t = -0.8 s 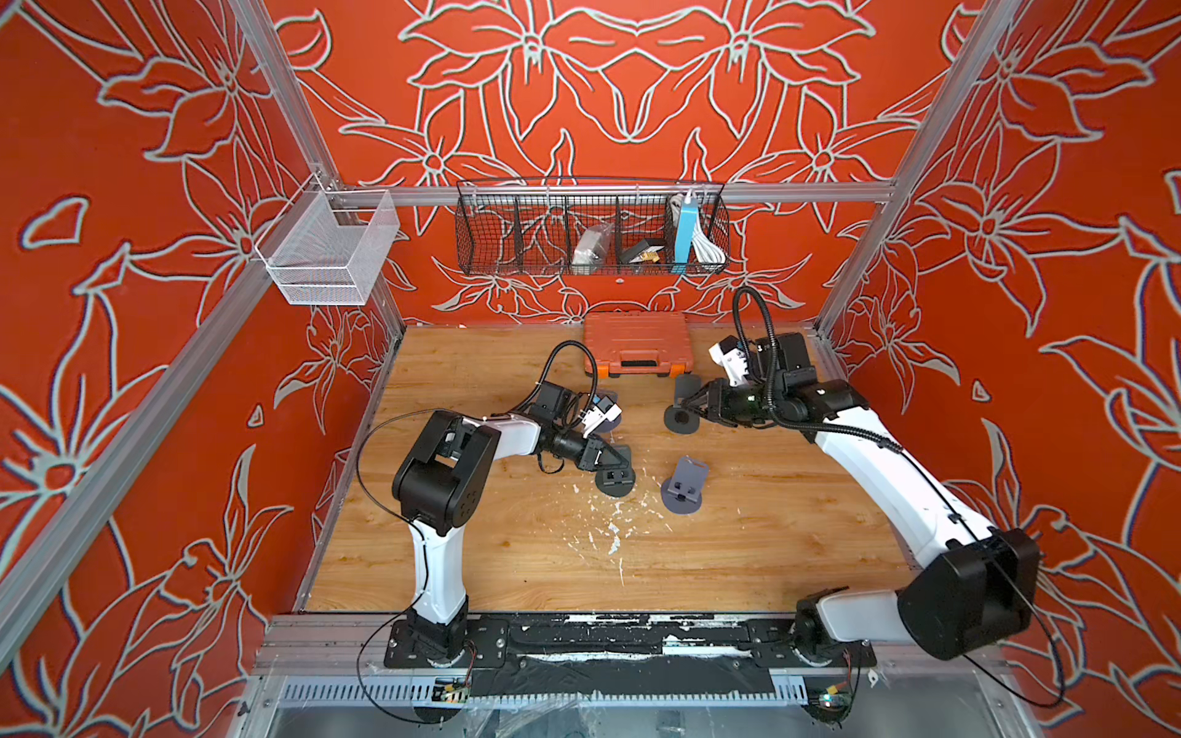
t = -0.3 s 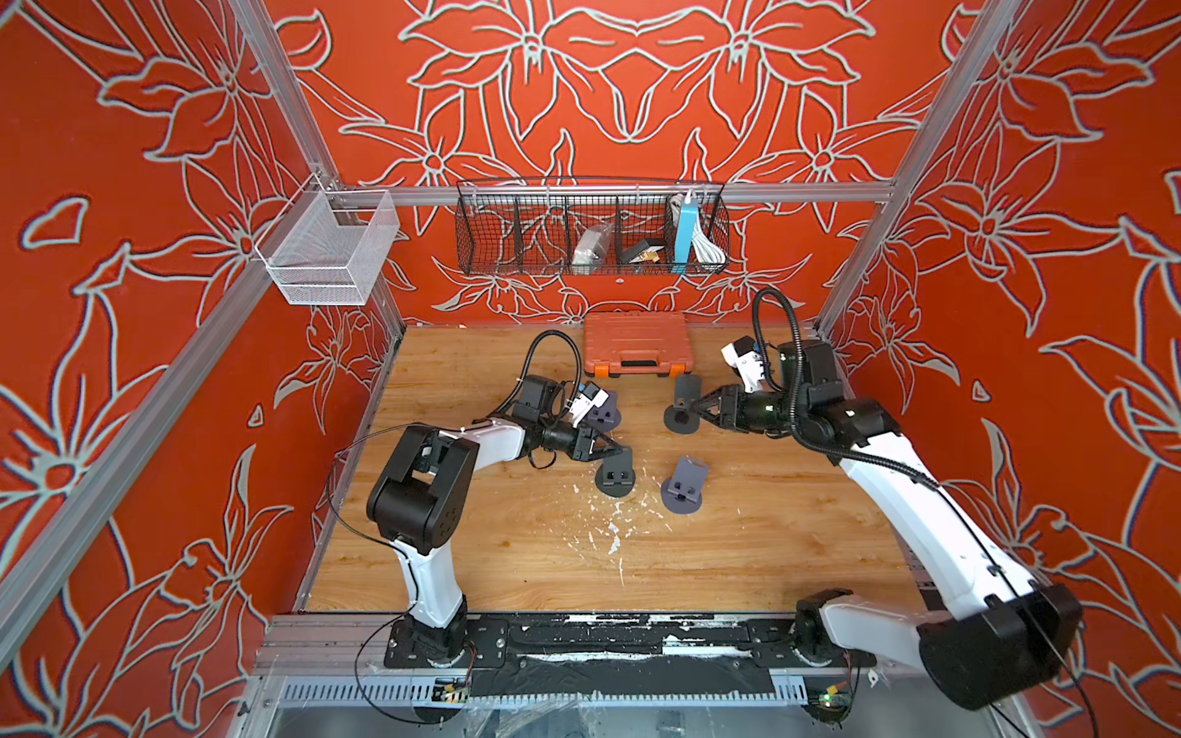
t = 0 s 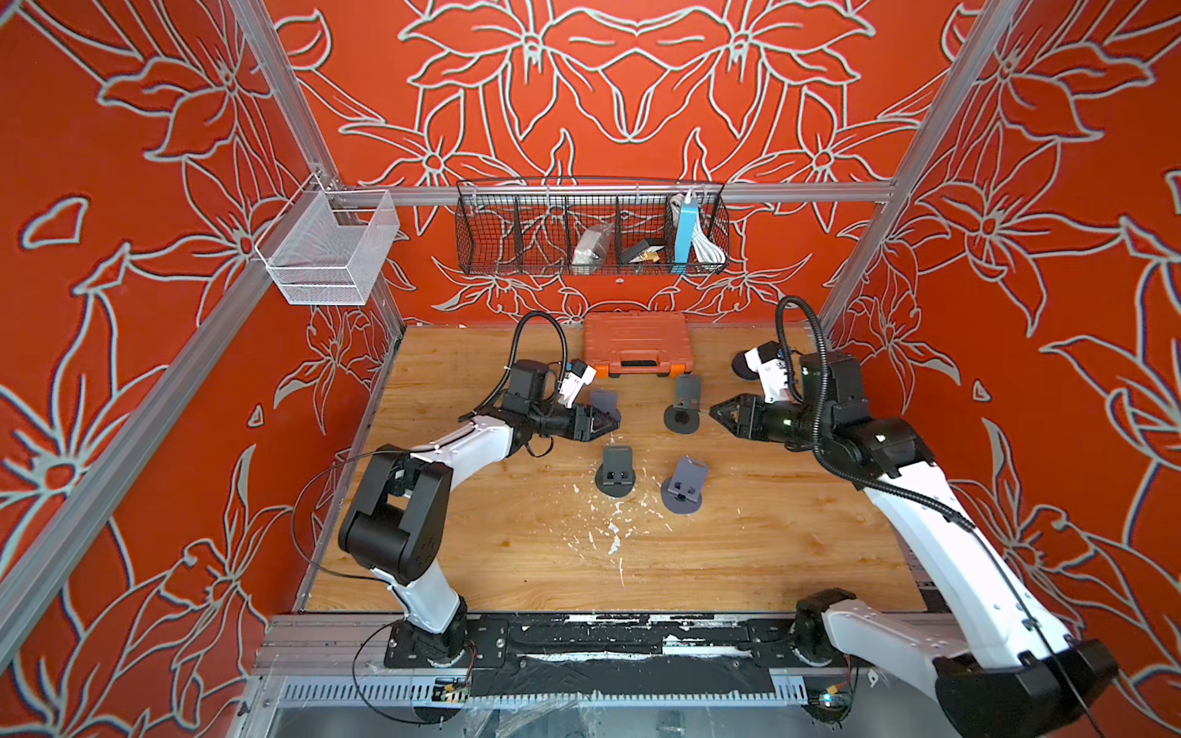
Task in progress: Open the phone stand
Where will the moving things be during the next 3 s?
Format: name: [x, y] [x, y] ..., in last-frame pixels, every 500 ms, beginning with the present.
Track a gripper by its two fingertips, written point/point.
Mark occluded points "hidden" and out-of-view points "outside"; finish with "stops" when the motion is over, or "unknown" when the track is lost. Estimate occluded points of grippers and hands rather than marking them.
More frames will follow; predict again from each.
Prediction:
robot's left gripper: [605, 422]/[617, 424] [520, 384]/[555, 382] [476, 426]/[515, 419] [475, 406]/[514, 405] [476, 435]/[515, 437] [466, 441]/[508, 441] [465, 441]/[506, 441]
robot's right gripper: [711, 410]/[722, 411] [746, 408]/[795, 408] [765, 421]/[815, 423] [773, 433]/[820, 439] [766, 432]/[812, 437] stops

